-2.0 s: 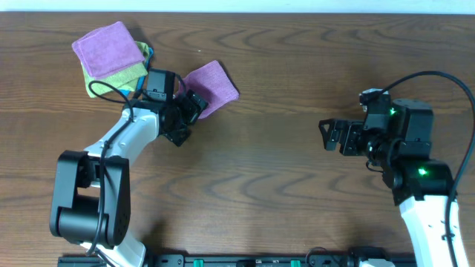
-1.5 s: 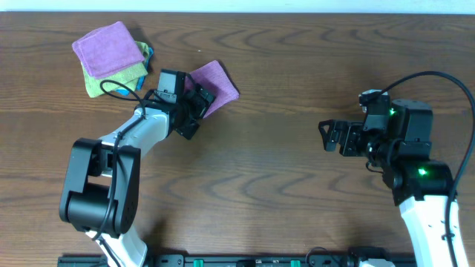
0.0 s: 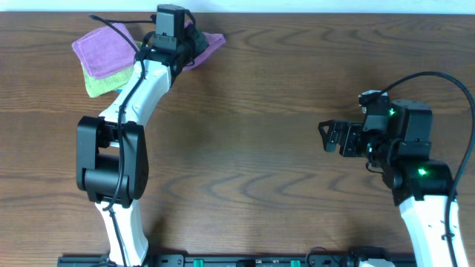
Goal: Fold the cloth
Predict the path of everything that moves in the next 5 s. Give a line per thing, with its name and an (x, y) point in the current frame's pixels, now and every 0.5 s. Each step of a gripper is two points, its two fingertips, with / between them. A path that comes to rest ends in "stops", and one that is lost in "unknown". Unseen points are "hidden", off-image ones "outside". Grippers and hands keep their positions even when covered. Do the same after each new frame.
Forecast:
purple cloth: (197, 47) (163, 27) (123, 10) (90, 11) (88, 23) (99, 38) (104, 44) (105, 45) (105, 47) (106, 49) (107, 51)
robot's left gripper: (200, 40)/(201, 40) (182, 26)/(182, 26) outside (85, 1)/(86, 0) (80, 6)/(80, 5) (99, 28)/(100, 28) (117, 43)/(119, 42) (117, 51)/(127, 45) (130, 50)/(141, 42) (139, 48)/(149, 39) (138, 44)/(152, 32)

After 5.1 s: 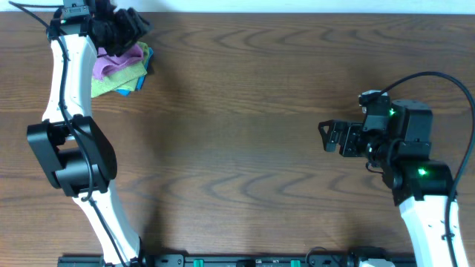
robot's left gripper: (136, 38)/(151, 25) (117, 37)/(140, 25) (117, 21)/(147, 19) (118, 17)/(145, 14) (128, 28)/(152, 25) (120, 45)/(141, 42) (107, 61)/(124, 60) (89, 57)/(106, 54) (85, 47)/(103, 42) (95, 31)/(104, 28) (101, 40)/(102, 40)

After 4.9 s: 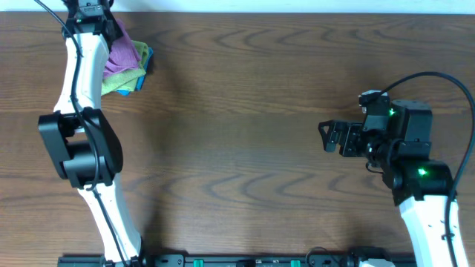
robot's left gripper: (98, 36)/(99, 36) (93, 57)/(93, 57) (80, 68)/(80, 68) (84, 72)/(85, 72) (84, 71)/(84, 71) (79, 53)/(80, 53) (92, 54)/(93, 54) (99, 65)/(99, 65) (76, 48)/(88, 42) (49, 64)/(88, 47) (16, 103)/(65, 80)

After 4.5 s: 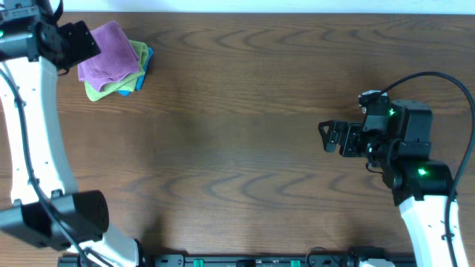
robot's left gripper: (49, 64)/(88, 47) (16, 103)/(65, 80) outside/(59, 146) outside/(65, 195) (50, 164)/(109, 160) (85, 171)/(134, 171) (107, 174)/(149, 177) (112, 178)/(152, 181) (106, 185)/(144, 180) (110, 195)/(146, 189) (110, 195)/(147, 189)

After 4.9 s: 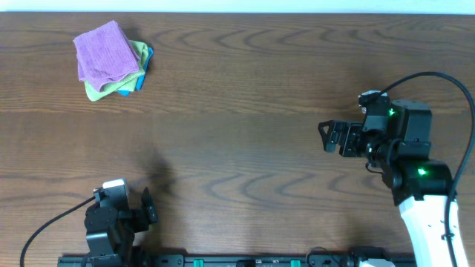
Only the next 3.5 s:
robot's right gripper: (320, 125)/(354, 127) (331, 134)/(370, 135) (336, 164)/(377, 163) (336, 179)/(376, 177) (337, 180)/(376, 183) stops

